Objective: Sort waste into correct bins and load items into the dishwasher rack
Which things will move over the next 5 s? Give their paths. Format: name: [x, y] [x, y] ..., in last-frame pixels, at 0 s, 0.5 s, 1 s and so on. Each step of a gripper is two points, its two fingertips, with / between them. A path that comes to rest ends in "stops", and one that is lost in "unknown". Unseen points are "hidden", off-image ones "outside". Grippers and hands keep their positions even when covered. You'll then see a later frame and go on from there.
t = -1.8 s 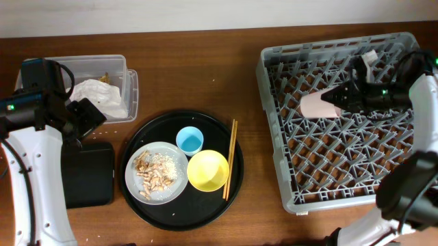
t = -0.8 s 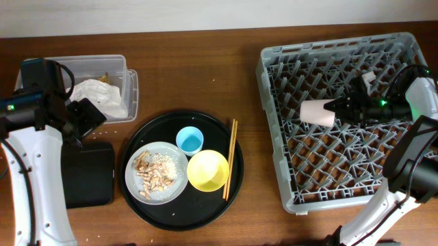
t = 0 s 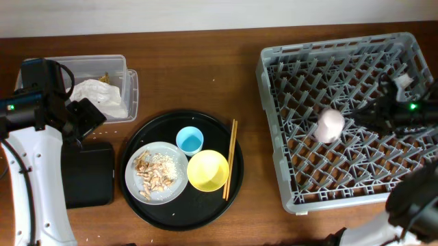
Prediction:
blue cup: [190, 141] [190, 141] [190, 141] [190, 141] hidden hidden hidden [282, 86] [291, 110] [299, 134] [306, 145]
robot's right gripper: [354, 116]/[357, 121] [314, 130]/[324, 130] [209, 144]/[226, 138] [166, 143]/[182, 133] [172, 148]/[184, 141] [179, 148]/[182, 146] [182, 121]/[182, 121] [296, 63]/[296, 63] [297, 110]/[297, 110] [311, 138]/[311, 138] [313, 135]/[313, 136]

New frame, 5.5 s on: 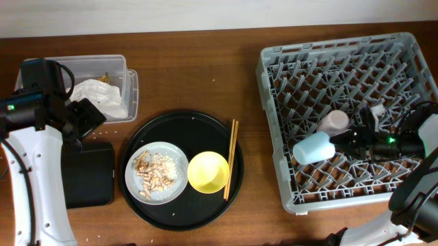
yellow bowl: [208, 172] [208, 172] [208, 172] [208, 172] [208, 172] [208, 172] [208, 172] [208, 172] [209, 173] [219, 163] [256, 120]
robot's right gripper: [331, 140]/[331, 143] [345, 150]/[348, 152] [346, 150]/[348, 152] [317, 158]/[317, 158] [316, 138]/[316, 138] [288, 121]/[299, 122] [200, 170]/[216, 164] [182, 192]/[197, 183] [192, 186]/[193, 185] [189, 183]/[189, 182] [257, 107]/[257, 107]

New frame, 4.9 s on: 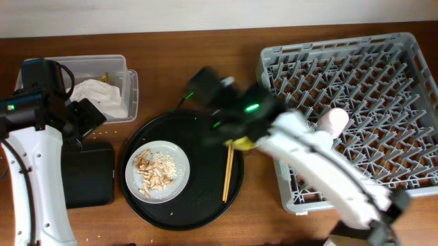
yellow bowl: [241, 131] [297, 93] [326, 68] [325, 63] [331, 67] [329, 71] [315, 78] [316, 91] [316, 94] [316, 94] [322, 76]
robot's right gripper: [219, 128]/[220, 128] [301, 83]/[301, 83] [342, 51]/[342, 51] [321, 57]/[321, 57] [341, 64]/[341, 64] [337, 66]/[337, 66] [344, 63]/[344, 64] [341, 75]/[341, 76] [290, 79]/[315, 76] [292, 98]/[303, 96] [305, 76]/[305, 76]

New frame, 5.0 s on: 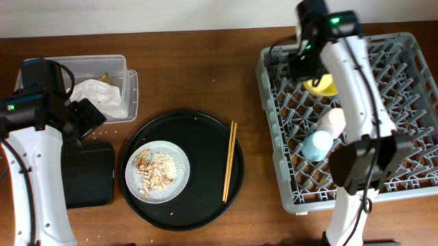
yellow bowl: [322, 76] [342, 64] [334, 73] [341, 79] [345, 93] [345, 93] [347, 96] [348, 98] stops
robot's right gripper: [305, 76]/[305, 76] [337, 59]/[337, 59] [337, 66]/[337, 66] [345, 78]/[346, 81] [386, 78]/[393, 86] [348, 75]/[349, 75] [351, 87]/[351, 87] [380, 96]/[380, 96] [288, 98]/[303, 98] [222, 154]/[238, 151] [223, 168]/[233, 167]

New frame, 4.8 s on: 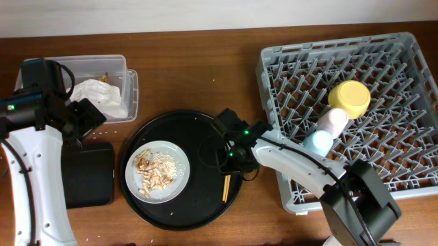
wooden chopstick: [231, 163] [231, 163] [231, 163] [228, 163] [228, 163] [229, 163] [223, 159] [220, 157] [228, 149] [264, 114] [295, 95]
wooden chopstick: [228, 161] [228, 161] [228, 161] [225, 161] [226, 161] [226, 160] [200, 164] [190, 166] stops
robot's right gripper: [221, 171]/[233, 169] [222, 164]/[232, 163] [225, 165]/[234, 164] [225, 164]/[225, 164] [223, 164]/[237, 163] [227, 165]/[228, 165] [218, 157]/[223, 156] [214, 150]/[226, 150] [223, 157]/[224, 157] [261, 101]/[262, 101] [291, 92]/[292, 92]

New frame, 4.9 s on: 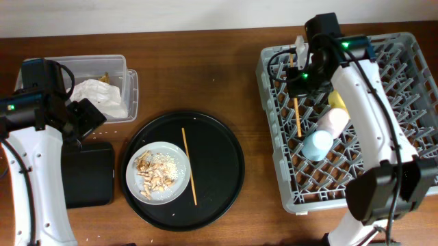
wooden chopstick: [190, 166] [190, 166] [190, 166] [190, 166] [190, 166] [198, 161] [219, 148] [279, 117] [285, 111] [281, 113] [281, 116]
robot's right gripper: [294, 91]/[294, 91] [275, 101]/[293, 100] [215, 110]/[233, 107] [186, 126]/[202, 123] [179, 135]/[192, 133] [187, 139]/[193, 138] [210, 129]/[211, 129] [284, 81]/[285, 81] [269, 86]/[289, 83] [301, 86]/[338, 91] [350, 92]/[388, 110]

